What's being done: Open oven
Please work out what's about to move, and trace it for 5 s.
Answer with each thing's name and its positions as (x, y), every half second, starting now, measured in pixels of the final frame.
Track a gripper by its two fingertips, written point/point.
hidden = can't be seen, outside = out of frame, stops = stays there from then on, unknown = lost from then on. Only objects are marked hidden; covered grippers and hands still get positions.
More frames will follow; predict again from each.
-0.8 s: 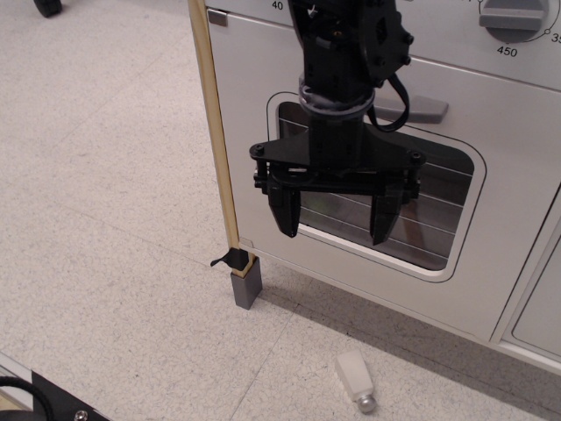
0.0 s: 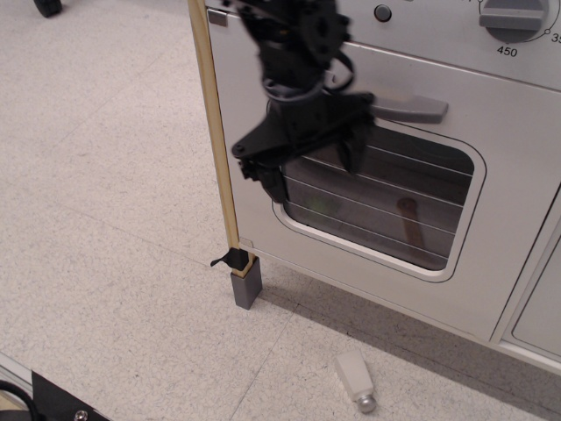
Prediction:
white oven door with window: (377, 175) (377, 175) (377, 176) (376, 177) (373, 185) (361, 203) (357, 207) (362, 203) (362, 203) (358, 207) (332, 224)
black gripper: (280, 203)/(353, 173) (306, 164)/(358, 119) (324, 143)/(363, 89) (332, 150)/(367, 95) (323, 165)/(360, 108) (293, 180)/(339, 125) (278, 171)/(331, 120) (327, 131)/(379, 77) (381, 147)/(436, 96) (377, 175)/(439, 125) (312, 192)/(385, 145)

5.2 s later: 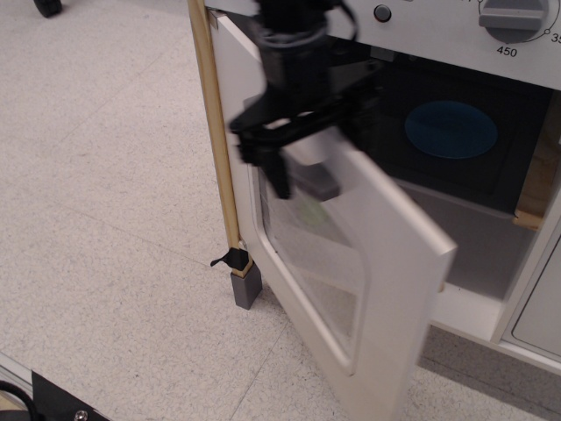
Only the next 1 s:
white oven door with window: (319, 232) (242, 245) (184, 248)
black gripper: (284, 197)/(360, 153) (177, 185)/(259, 168) (106, 157)/(185, 159)

